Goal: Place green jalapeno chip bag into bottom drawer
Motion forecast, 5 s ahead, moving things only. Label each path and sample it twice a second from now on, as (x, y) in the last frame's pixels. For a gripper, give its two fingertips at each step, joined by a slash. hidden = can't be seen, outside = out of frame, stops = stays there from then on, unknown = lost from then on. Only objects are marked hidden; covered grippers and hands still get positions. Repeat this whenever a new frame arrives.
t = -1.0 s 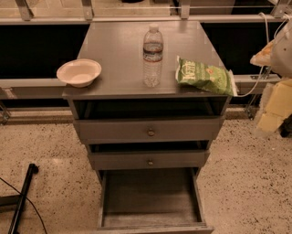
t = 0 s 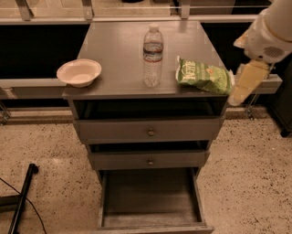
green jalapeno chip bag: (205, 76) (205, 76) (205, 76) (206, 78) (208, 82) (209, 86) (212, 106) (216, 134) (218, 145) (203, 164) (188, 182)
robot gripper: (233, 102)/(235, 44) (221, 97)/(223, 53) (209, 93)/(211, 61) (202, 89)/(205, 68) (205, 86)/(208, 70) (208, 83)/(211, 72) (210, 101)/(213, 93) (212, 129)/(214, 122) (213, 140)/(215, 133) (202, 161)/(205, 154) (189, 179)/(191, 173)

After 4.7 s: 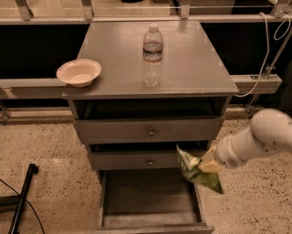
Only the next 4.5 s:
green jalapeno chip bag: (198, 170) (182, 188) (169, 199) (166, 206) (164, 206) (165, 202) (166, 197) (166, 195) (166, 194) (164, 198)
robot gripper: (199, 168)/(201, 161) (184, 185)/(186, 179) (172, 197)/(175, 192) (168, 204)/(171, 200) (167, 203)/(169, 199) (167, 199)/(170, 195) (170, 196)/(172, 192) (169, 195)/(171, 190) (168, 193)/(171, 189) (167, 194)/(172, 187)

